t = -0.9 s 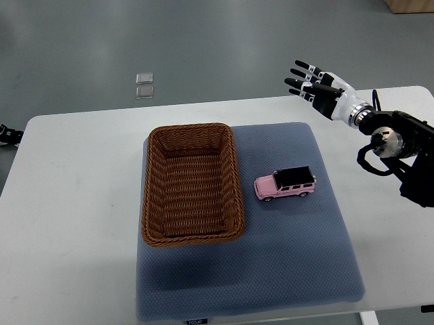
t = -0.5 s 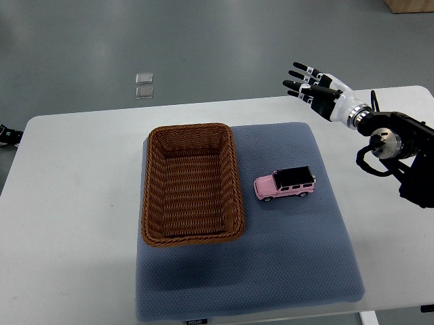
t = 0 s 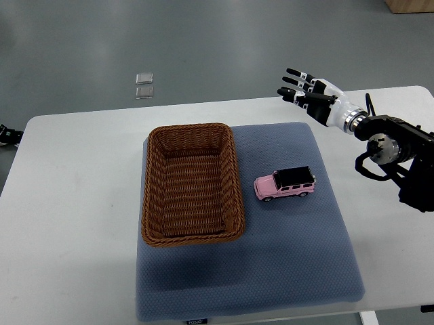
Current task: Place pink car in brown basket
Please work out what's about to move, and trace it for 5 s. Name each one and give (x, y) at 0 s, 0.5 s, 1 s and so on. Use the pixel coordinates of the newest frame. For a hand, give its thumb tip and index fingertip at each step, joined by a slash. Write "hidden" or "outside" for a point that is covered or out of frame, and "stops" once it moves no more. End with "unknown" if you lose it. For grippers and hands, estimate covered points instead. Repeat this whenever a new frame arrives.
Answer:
pink toy car: (285, 183) (285, 183) (285, 183) (285, 183) (285, 183) (285, 183) (285, 178) (285, 144) (244, 110) (195, 146) (199, 158)
white and black robot hand: (278, 91)/(287, 70) (271, 133)/(269, 93) (287, 168)/(264, 125) (299, 190)/(270, 152) (299, 198)/(271, 163) (296, 194)/(276, 169) (295, 188)/(277, 165) (294, 154)/(279, 131) (253, 121)/(241, 93) (205, 154)/(192, 127) (208, 165)/(191, 137)

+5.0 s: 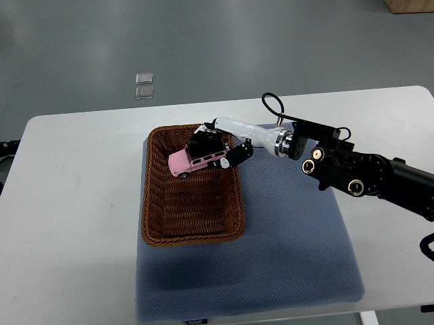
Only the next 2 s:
pink toy car: (199, 158) (195, 166) stops
white and black robot hand: (208, 165)/(191, 137) (236, 133)/(228, 83) (275, 95)/(290, 70) (288, 98)/(300, 88) (284, 100)/(296, 89)

